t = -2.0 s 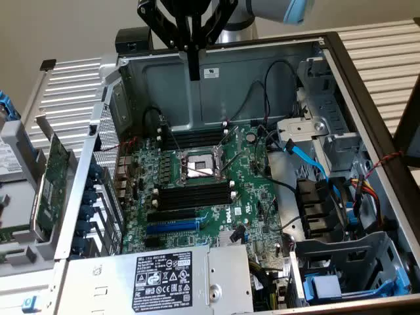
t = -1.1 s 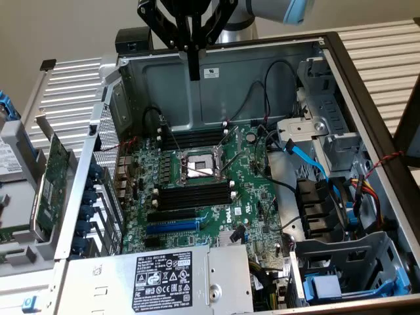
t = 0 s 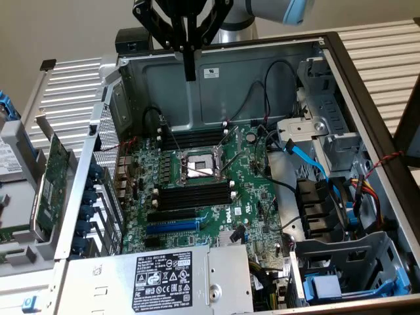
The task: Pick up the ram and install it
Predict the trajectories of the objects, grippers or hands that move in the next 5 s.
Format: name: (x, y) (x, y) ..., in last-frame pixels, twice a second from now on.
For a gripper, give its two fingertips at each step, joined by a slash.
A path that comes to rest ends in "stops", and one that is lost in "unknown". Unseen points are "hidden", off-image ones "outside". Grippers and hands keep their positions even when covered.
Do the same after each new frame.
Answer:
black two-finger gripper: (188, 81)/(194, 80) (181, 82)/(186, 81) (171, 83)/(176, 82) (158, 85)/(163, 85) (142, 88)/(148, 87) (127, 90)/(132, 90) (111, 93)/(116, 92) (94, 96)/(100, 95) (78, 99)/(83, 99) (62, 103)/(67, 103) (45, 107)/(51, 106)

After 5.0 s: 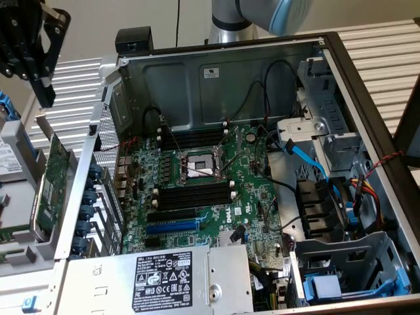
black two-finger gripper: (45, 107)/(51, 106) (29, 111)/(34, 110) (12, 114)/(18, 113) outside outside outside outside outside outside outside outside

